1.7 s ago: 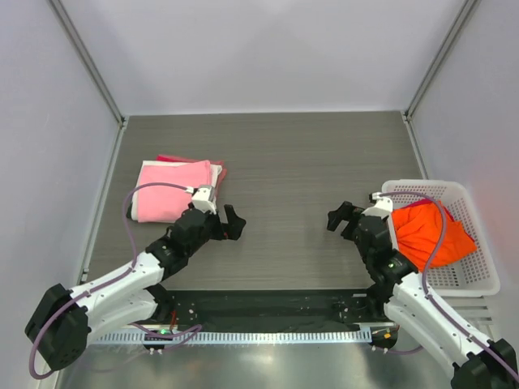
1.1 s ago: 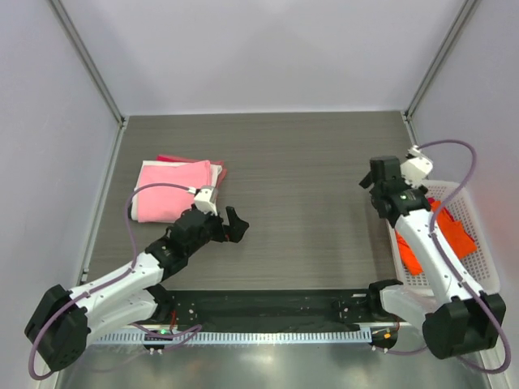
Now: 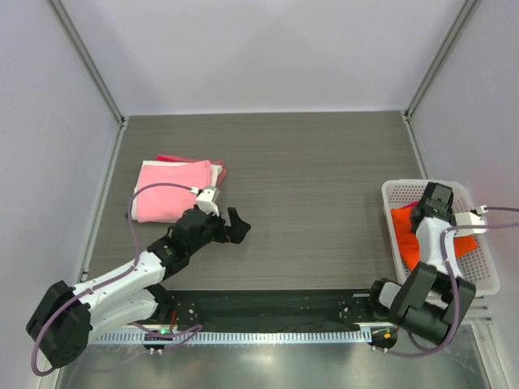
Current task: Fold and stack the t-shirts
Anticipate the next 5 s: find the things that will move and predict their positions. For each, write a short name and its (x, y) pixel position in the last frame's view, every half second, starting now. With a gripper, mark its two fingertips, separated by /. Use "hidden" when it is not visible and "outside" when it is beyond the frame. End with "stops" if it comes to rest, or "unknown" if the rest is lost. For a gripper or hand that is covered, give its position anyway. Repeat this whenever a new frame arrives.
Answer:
orange t-shirt: (430, 234) (390, 200) (350, 166) (323, 170) (292, 188) (265, 205) (263, 211) (263, 211) (266, 211) (264, 169) (295, 147)
stack of folded pink and white t-shirts: (175, 190) (175, 190) (175, 190) (165, 191) (149, 194) (135, 197) stops
robot's left gripper: (226, 221)/(249, 225) (224, 221)/(248, 224) (243, 188)/(261, 188) (215, 191)/(226, 189) (179, 196)/(191, 190) (199, 188)/(217, 178) (222, 202)/(240, 197) (227, 203)/(242, 199) (211, 209)/(227, 206) (170, 214)/(189, 204) (170, 217)/(190, 208)
robot's right gripper: (433, 235)/(433, 235) (427, 105)/(427, 106) (346, 117)/(346, 117) (337, 148)/(337, 148) (295, 169)/(295, 170) (270, 171)/(288, 174) (265, 221)/(279, 217) (273, 229)/(274, 229) (293, 186)/(293, 186) (225, 133)/(225, 133) (330, 164)/(347, 173)

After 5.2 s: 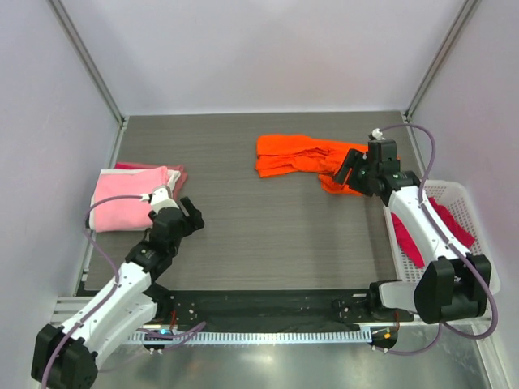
orange t-shirt: (320, 162) (320, 162) (314, 167) (280, 191) (252, 235) (260, 240) (260, 241) (264, 238) (289, 216) (370, 165) (318, 186)
robot's left gripper: (178, 219)/(198, 211) (186, 214)/(205, 207) (187, 213)/(207, 208) (186, 212)/(206, 206) (196, 213)/(216, 209) (218, 221)/(237, 220) (211, 244)/(229, 240) (219, 260)/(222, 259) (250, 225)/(250, 225) (313, 214)/(313, 214) (228, 189)/(228, 189)
robot's right gripper: (334, 179)/(351, 186) (333, 175)/(348, 181) (318, 175)/(318, 175) (294, 145)/(294, 145) (307, 173)/(307, 173) (316, 171)/(316, 171) (318, 175)/(318, 175) (316, 176)/(316, 176) (366, 132)/(366, 132) (428, 11)/(428, 11) (320, 89)/(320, 89)

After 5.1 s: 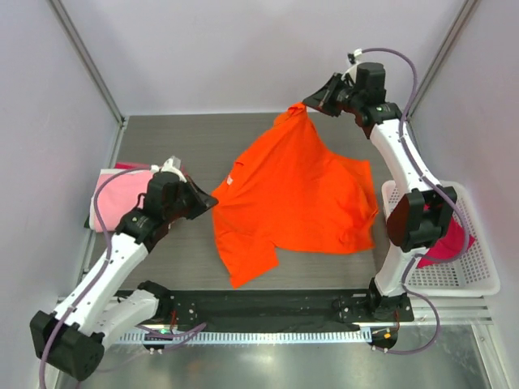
orange t-shirt: (294, 197) (272, 191) (268, 192) stops
robot's left gripper: (216, 200)/(216, 200) (195, 195)/(195, 195) (181, 198)/(196, 182) (178, 230)/(196, 211) (199, 261)/(215, 246) (210, 264)/(220, 255) (213, 265)/(222, 255) (217, 264)/(225, 257) (220, 256)/(220, 256) (214, 250)/(214, 249) (214, 250)/(214, 250)
robot's right gripper: (305, 102)/(305, 102) (263, 107)/(263, 107) (274, 135)/(289, 140) (315, 206)/(331, 210) (324, 213)/(341, 217) (325, 213)/(342, 218) (325, 213)/(342, 218) (325, 214)/(342, 219) (325, 225)/(344, 232) (314, 227)/(330, 236) (311, 229)/(327, 237)

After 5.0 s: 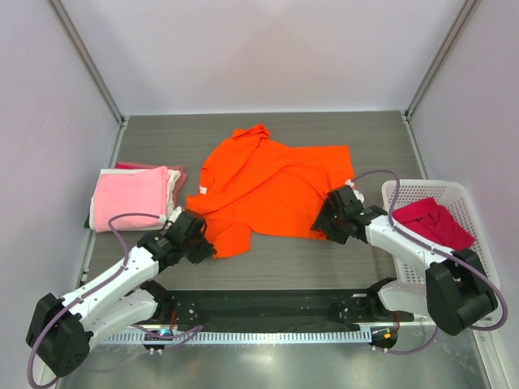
orange t-shirt: (268, 191) (268, 191) (265, 185) (254, 155) (247, 169) (250, 189) (244, 109) (244, 118) (264, 180) (265, 189) (266, 187)
robot's left gripper: (214, 251)/(214, 251) (214, 252)/(215, 252) (205, 226)/(205, 226) (178, 121)/(178, 120) (28, 123)/(28, 123) (170, 88)/(171, 87) (153, 34)/(153, 34) (193, 132)/(193, 132) (195, 210)/(195, 210) (199, 227)/(200, 227) (199, 203)/(200, 203)
robot's right gripper: (312, 228)/(327, 237) (321, 229)/(321, 229) (340, 212)/(340, 212) (359, 125)/(359, 125) (443, 115)/(443, 115) (368, 117)/(368, 118) (363, 67)/(363, 67) (351, 143)/(351, 143) (354, 195)/(354, 195) (359, 228)/(359, 228) (362, 234)/(362, 234)

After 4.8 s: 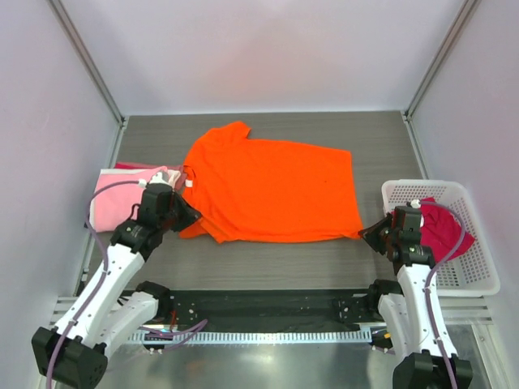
orange t-shirt: (266, 188) (266, 185) (264, 180) (264, 178) stops
robot's left gripper: (199, 213)/(199, 213) (200, 196)/(200, 196) (201, 183)/(201, 183) (200, 173)/(200, 173) (202, 171)/(202, 171) (205, 167)/(205, 166) (212, 161)/(212, 160) (219, 150)/(219, 150) (213, 152)/(232, 143) (195, 174)/(215, 163) (188, 207)/(206, 194)
robot's right gripper: (361, 233)/(361, 233) (361, 230)/(361, 230) (359, 218)/(359, 218) (358, 207)/(358, 207) (356, 202)/(356, 202) (356, 199)/(356, 199) (356, 199)/(356, 199) (356, 199)/(356, 199) (349, 181)/(359, 199) (341, 196)/(353, 211) (348, 220)/(357, 235)

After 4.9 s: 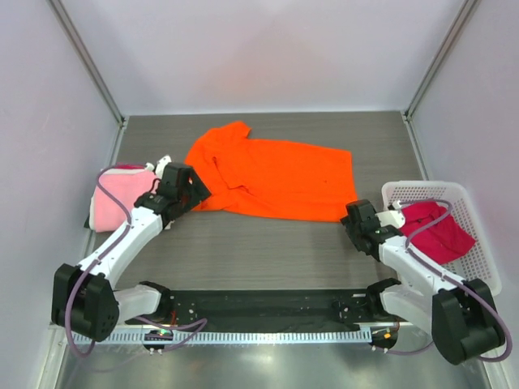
orange t-shirt: (264, 175) (269, 176) (275, 176) (278, 177) (276, 179) (272, 183) (270, 188) stops
robot's left gripper: (188, 204)/(207, 191) (181, 211)/(198, 197) (188, 222)/(203, 209) (198, 222)/(208, 211) (198, 216)/(198, 215) (183, 220)/(183, 220) (180, 229)/(185, 224) (181, 227)/(183, 224) (181, 232)/(187, 228) (180, 233)/(192, 223) (186, 241)/(198, 226)
robot's right gripper: (347, 221)/(356, 236) (353, 219)/(353, 219) (374, 208)/(374, 208) (371, 212)/(371, 212) (369, 212)/(369, 212) (370, 215)/(370, 215) (365, 215)/(370, 220) (295, 195)/(305, 196) (240, 208)/(249, 201) (254, 210)/(267, 203) (341, 207)/(355, 221)

